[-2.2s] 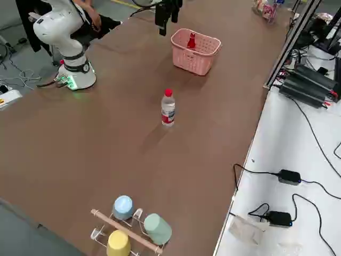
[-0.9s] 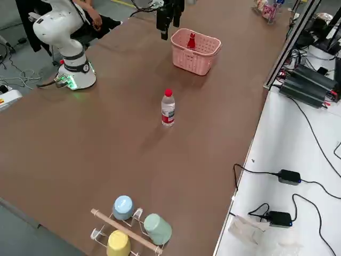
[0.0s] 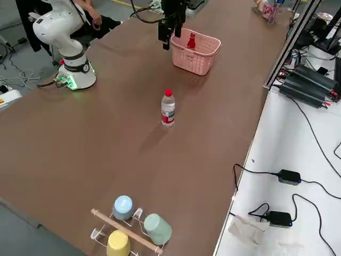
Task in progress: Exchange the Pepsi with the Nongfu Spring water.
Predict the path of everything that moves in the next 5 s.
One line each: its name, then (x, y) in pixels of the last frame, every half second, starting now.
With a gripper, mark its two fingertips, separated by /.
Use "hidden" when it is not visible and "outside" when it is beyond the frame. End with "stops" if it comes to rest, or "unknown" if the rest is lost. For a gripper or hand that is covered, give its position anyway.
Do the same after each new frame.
clear water bottle with red cap: (168, 108) (168, 108) (168, 108) (168, 108) (168, 108) (168, 108) (168, 108) (168, 108) (168, 107) (169, 105) (177, 86)
small red cola bottle: (191, 47) (191, 47) (191, 47) (191, 47) (191, 47) (191, 47) (191, 47) (191, 47) (199, 29) (207, 11) (223, 3)
left gripper: (166, 50)/(178, 37) (166, 68)/(177, 56) (165, 87)/(175, 76) (164, 98)/(174, 88) (164, 99)/(173, 88) (164, 99)/(172, 89) (165, 98)/(171, 91) (165, 98)/(170, 93) (166, 96)/(171, 91) (167, 94)/(171, 89) (176, 74)/(180, 69)

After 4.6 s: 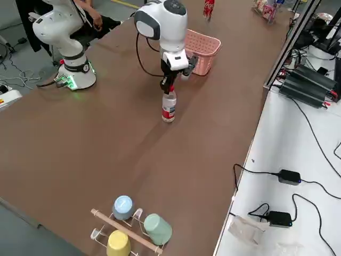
clear water bottle with red cap: (169, 105) (179, 81) (185, 61) (187, 44) (190, 26) (191, 33) (192, 43) stops
small red cola bottle: (209, 7) (227, 2) (234, 3) (233, 8) (232, 13) stops
left gripper: (167, 94)/(172, 89) (179, 69)/(183, 64) (185, 48)/(188, 43) (188, 29)/(190, 25) (190, 10)/(192, 6) (192, 18)/(194, 15) (194, 32)/(196, 28) (194, 36)/(197, 32) (198, 37)/(202, 31) (203, 38)/(207, 30) (202, 39)/(208, 28)

